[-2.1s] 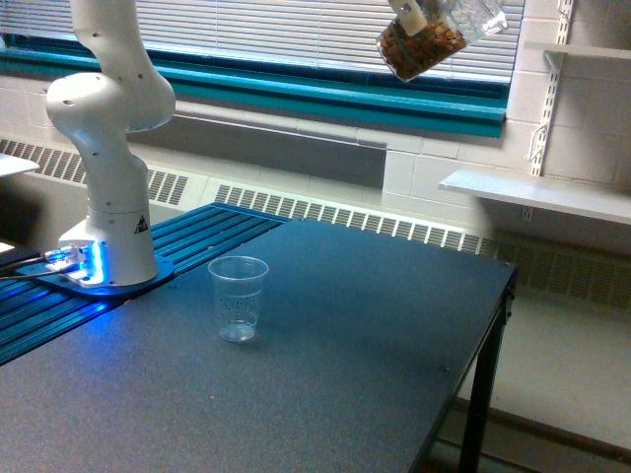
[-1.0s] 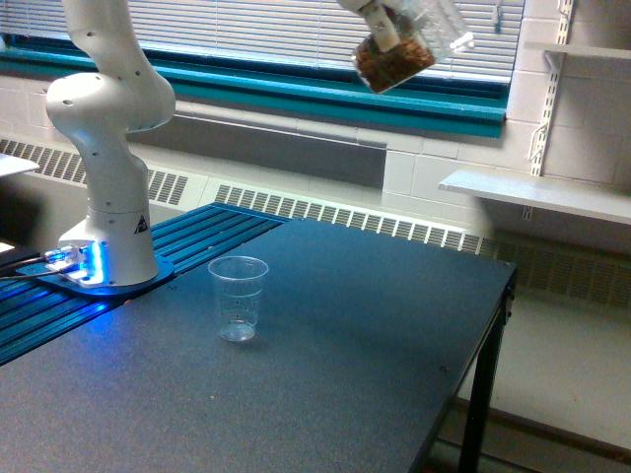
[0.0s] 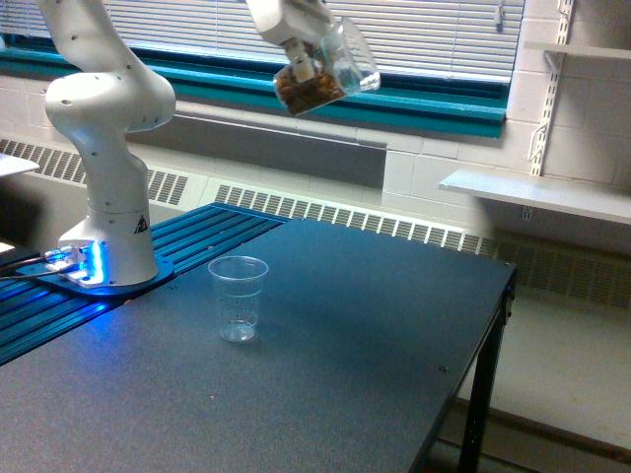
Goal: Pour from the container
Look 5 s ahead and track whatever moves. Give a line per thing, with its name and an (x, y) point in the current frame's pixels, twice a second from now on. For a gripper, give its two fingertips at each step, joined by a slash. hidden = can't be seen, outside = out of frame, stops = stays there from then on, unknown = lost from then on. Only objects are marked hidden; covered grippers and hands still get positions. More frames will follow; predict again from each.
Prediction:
clear glass beaker: (326, 70) (302, 79) (285, 84) (273, 85) (264, 86) (260, 89) (261, 92) (262, 93) (261, 95) (257, 98) (248, 102)
pile of brown almonds: (307, 90) (281, 96) (265, 99) (254, 98) (246, 98) (244, 100) (244, 101) (246, 101) (247, 102) (246, 104) (244, 110)
gripper: (323, 88)/(325, 89) (298, 96)/(300, 96) (281, 103)/(283, 103) (268, 101)/(270, 101) (258, 102)/(261, 102) (255, 104)/(258, 104) (256, 107)/(259, 107) (256, 107)/(259, 107) (257, 109)/(260, 108) (251, 110)/(255, 110) (241, 116)/(245, 115)

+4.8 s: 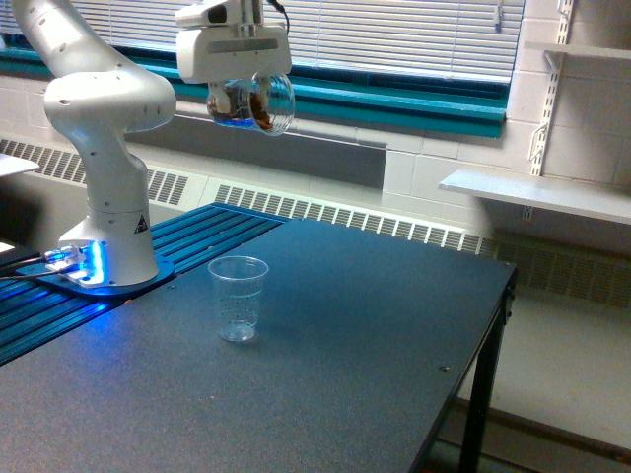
clear glass beaker: (252, 101) (242, 104) (236, 109) (231, 114) (227, 121) (225, 127) (225, 130) (224, 132) (221, 135) (219, 139) (219, 144)
pile of brown almonds: (246, 107) (241, 114) (236, 120) (231, 125) (229, 135) (227, 143) (226, 146) (226, 153) (230, 221) (238, 328) (238, 327)
single brown almond: hidden hidden hidden hidden (250, 270) (268, 343) (288, 406) (295, 415) stops
gripper: (246, 114)/(250, 113) (234, 116)/(238, 116) (229, 120)/(233, 119) (224, 124)/(228, 123) (220, 131)/(224, 130) (218, 137)/(222, 137) (218, 138)/(223, 137) (217, 139)/(221, 138) (214, 141)/(219, 140) (212, 145)/(216, 144) (211, 150)/(215, 149)

